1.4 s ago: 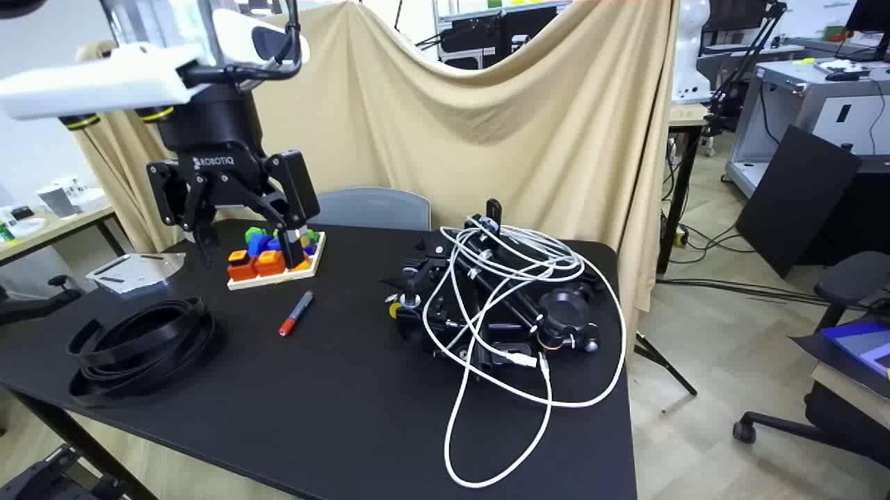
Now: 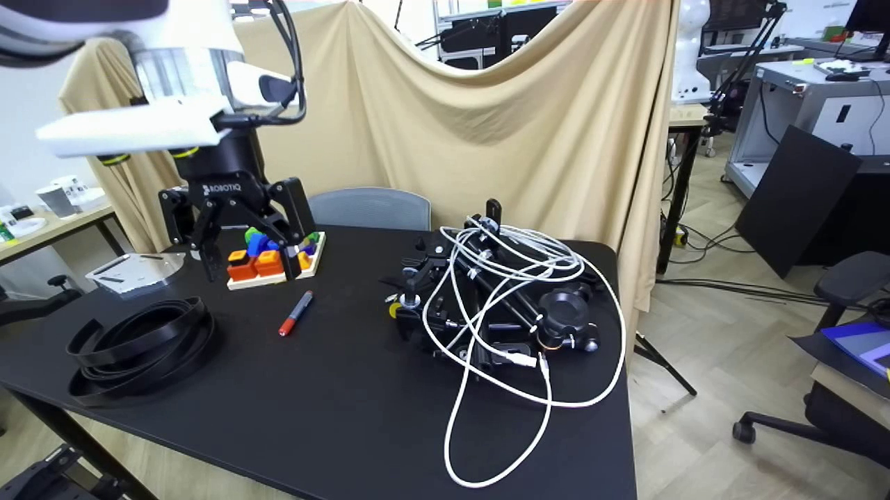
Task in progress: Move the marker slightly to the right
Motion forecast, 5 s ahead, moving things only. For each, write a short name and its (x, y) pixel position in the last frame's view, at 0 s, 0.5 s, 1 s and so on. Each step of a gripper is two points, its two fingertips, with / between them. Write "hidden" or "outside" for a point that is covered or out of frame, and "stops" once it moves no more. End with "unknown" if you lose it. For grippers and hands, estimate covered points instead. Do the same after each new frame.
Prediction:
grey marker with red cap: (296, 314) (296, 314) (296, 314) (296, 314) (296, 314) (296, 314) (297, 313) (299, 309) (302, 306) (313, 311) (325, 322)
black two-finger gripper: (214, 281)/(293, 278) (236, 300)/(294, 294) (238, 306)/(282, 310) (240, 310)/(286, 313) (260, 312)/(304, 310) (277, 312)/(315, 308) (287, 308)/(314, 307) (295, 303)/(315, 303) (303, 298)/(315, 299) (317, 303)/(326, 305) (330, 314)/(340, 317)

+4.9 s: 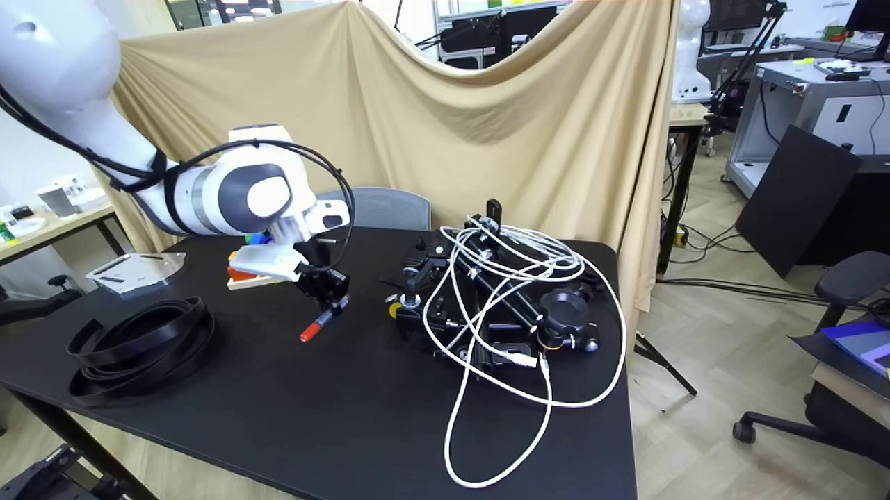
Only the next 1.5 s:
grey marker with red cap: (324, 319) (326, 331) (328, 340) (327, 343)
black two-finger gripper: (330, 311)/(339, 314) (331, 322)/(340, 325) (331, 331)/(341, 334) (324, 328)/(348, 332)

